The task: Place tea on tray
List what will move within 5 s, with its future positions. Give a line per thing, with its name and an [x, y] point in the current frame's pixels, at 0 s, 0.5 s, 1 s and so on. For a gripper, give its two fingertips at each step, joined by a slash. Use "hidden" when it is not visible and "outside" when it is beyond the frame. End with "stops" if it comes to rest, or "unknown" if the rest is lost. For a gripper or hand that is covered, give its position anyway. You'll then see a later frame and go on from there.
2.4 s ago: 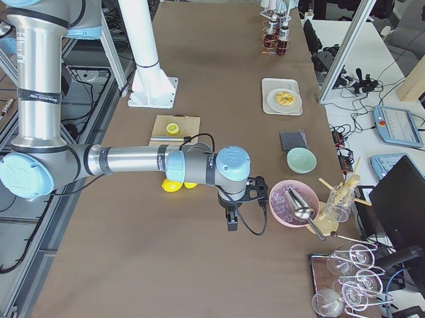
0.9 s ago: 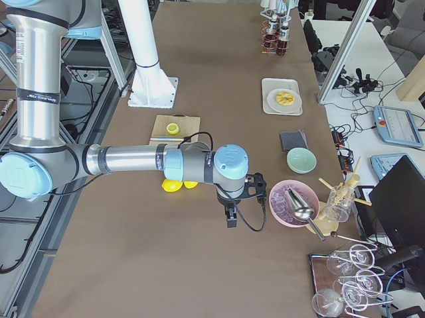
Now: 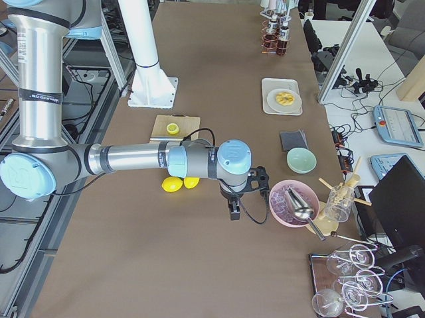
dark tea bottle with white cap: [270, 33] [270, 33] [270, 33] [270, 33] [270, 33] [270, 33] [270, 33] [270, 32] [268, 22] [266, 11] [261, 19]
robot's left gripper: outside/[258, 1] [266, 3]/[263, 8] [271, 7]/[268, 12] [273, 14]/[271, 19] [275, 14]/[273, 19] [276, 15]/[275, 20] [276, 17]/[276, 19] [278, 13]/[278, 15] outside/[281, 0] outside outside

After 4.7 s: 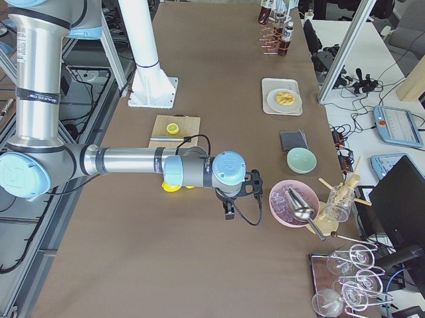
dark tea bottle with white cap: [266, 8] [259, 24] [253, 41] [241, 56] [228, 71] [223, 77] [221, 78] [219, 80] stops
robot's left gripper: outside [273, 3]/[273, 5] [261, 23]/[262, 25] [243, 46]/[243, 49] [233, 57]/[233, 61] [229, 61]/[228, 64] [226, 62]/[226, 66] [225, 63]/[224, 67] [225, 58]/[223, 66] [230, 48]/[229, 56] [243, 33]/[240, 40]
robot's right gripper: [226, 188]/[229, 212] [232, 184]/[236, 207] [238, 177]/[241, 201] [247, 166]/[250, 188] [249, 163]/[252, 185] [248, 164]/[252, 186] [248, 166]/[251, 187] [248, 165]/[251, 187] [252, 155]/[256, 176] [257, 120]/[258, 139] [246, 92]/[244, 109]

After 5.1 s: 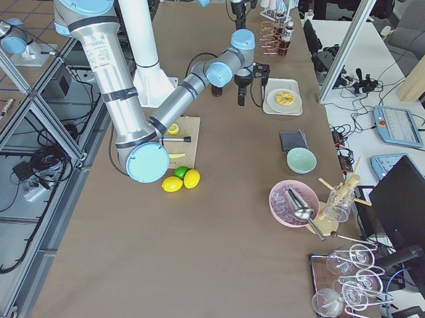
dark tea bottle with white cap: [216, 80] [216, 80] [216, 80] [216, 80] [216, 80] [220, 78] [224, 75] [243, 70] [266, 66] [273, 69] [280, 72]
robot's left gripper: [244, 31]/[241, 38] [252, 20]/[248, 26] [254, 18]/[250, 25] [254, 19]/[250, 25] [254, 19]/[250, 25] [254, 19]/[250, 26] [254, 20]/[250, 26] [254, 18]/[251, 24] [256, 6]/[252, 11] [256, 2]/[252, 7] [256, 1]/[252, 7]
robot's right gripper: [244, 89]/[242, 105] [229, 71]/[226, 85] [216, 60]/[213, 72] [215, 58]/[212, 69] [216, 62]/[214, 69] [217, 63]/[215, 69] [219, 62]/[218, 66] [242, 53]/[241, 57] [272, 50]/[271, 54] [285, 55]/[284, 59] [284, 58]/[283, 61]

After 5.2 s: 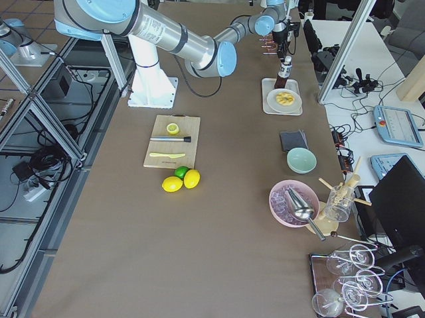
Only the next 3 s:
robot's left gripper: [256, 1]/[252, 7] outside/[251, 5] outside outside outside outside outside
robot's right gripper: [284, 57]/[283, 62] [281, 47]/[279, 57] [273, 61]/[274, 72] [262, 99]/[266, 112] [246, 146]/[253, 163] [240, 189]/[249, 211] [233, 216]/[242, 242]

